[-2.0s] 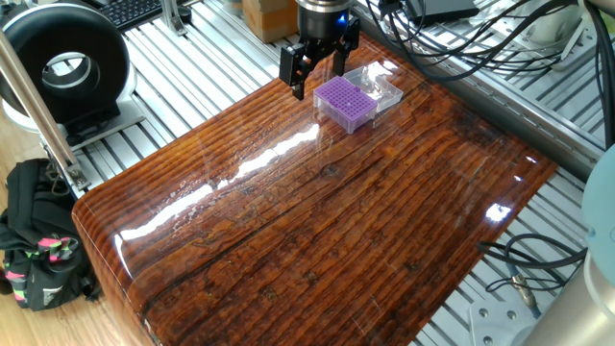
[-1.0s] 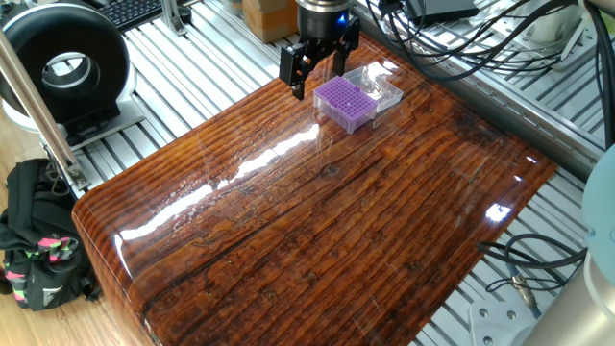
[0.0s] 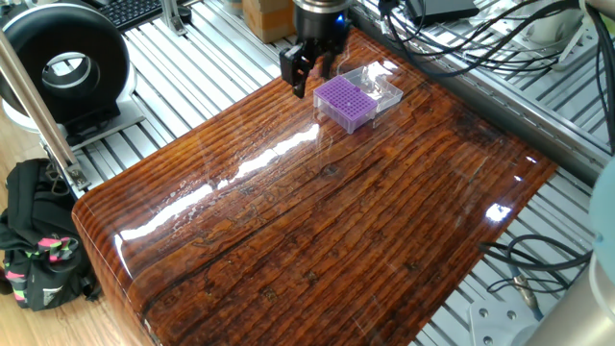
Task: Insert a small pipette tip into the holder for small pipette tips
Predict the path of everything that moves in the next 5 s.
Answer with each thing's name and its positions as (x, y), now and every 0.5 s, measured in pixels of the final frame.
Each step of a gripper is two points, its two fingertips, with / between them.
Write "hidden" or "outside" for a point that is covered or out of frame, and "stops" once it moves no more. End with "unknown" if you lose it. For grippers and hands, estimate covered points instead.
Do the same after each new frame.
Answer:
gripper: (311, 89)/(311, 89) (295, 83)/(295, 83) (292, 88)/(292, 88) (292, 102)/(292, 102) (293, 116)/(294, 115) (293, 124)/(293, 124) (307, 127)/(307, 127) (313, 135)/(313, 134) (313, 141)/(313, 140) (349, 129)/(349, 129) (312, 132)/(309, 121)

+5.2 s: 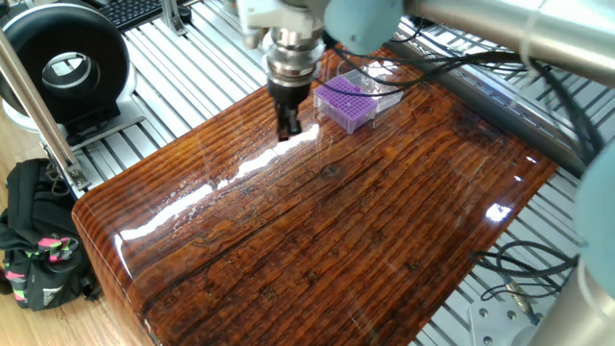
gripper: (283, 139)/(282, 133) (275, 158)/(273, 154) (267, 158)/(264, 153) (272, 153)/(268, 149) (273, 156)/(264, 148) (279, 159)/(270, 154) (273, 161)/(261, 154) (276, 161)/(263, 154) (278, 162)/(267, 156) stops

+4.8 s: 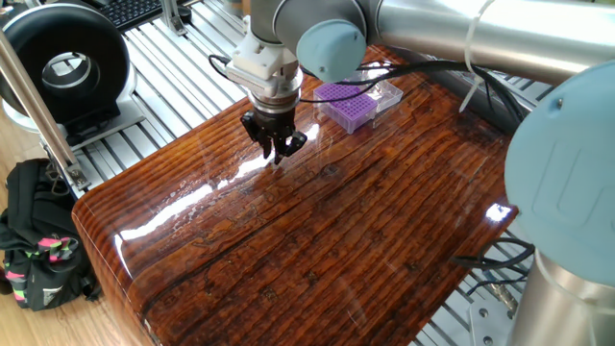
small clear pipette tip: (277, 169) (277, 169) (277, 169) (276, 169) (276, 168) (276, 168) (276, 164) (276, 163) (276, 163) (276, 163) (297, 187)
gripper: (278, 162)/(267, 156) (278, 163)/(267, 157) (281, 166)/(269, 160) (280, 168)/(270, 163) (279, 168)/(269, 163) (278, 167)/(269, 162) (276, 165)/(272, 163) (276, 164)/(273, 163) (276, 160)/(275, 159) (279, 157)/(279, 156) (284, 150)/(284, 149)

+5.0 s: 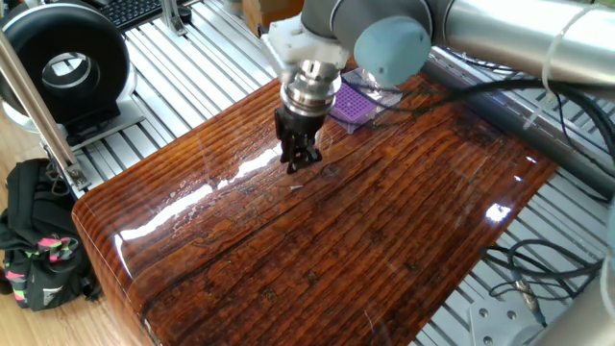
gripper: (292, 171)/(285, 160) (291, 183)/(288, 171) (287, 188)/(285, 177) (287, 189)/(286, 178) (288, 193)/(287, 183) (290, 194)/(289, 185) (290, 195)/(289, 186) (289, 193)/(288, 184) (291, 193)/(290, 184) (292, 193)/(291, 183) (287, 189)/(285, 180)

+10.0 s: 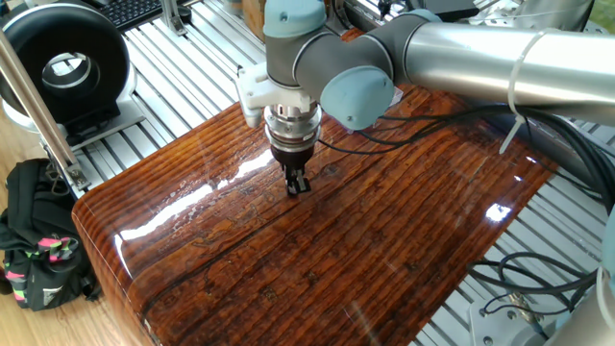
small clear pipette tip: (297, 191) (297, 191) (293, 179) (293, 179) (310, 84) (314, 84) (319, 86) (316, 86) (316, 86) (329, 86) (342, 69)
gripper: (292, 192)/(291, 189) (290, 185)/(290, 184) (281, 164)/(280, 163) (295, 119)/(295, 118) (303, 88)/(303, 88) (307, 81)/(307, 81) (313, 83)/(313, 83) (316, 81)/(315, 81) (315, 85)/(315, 85) (331, 81)/(330, 80) (337, 69)/(337, 69)

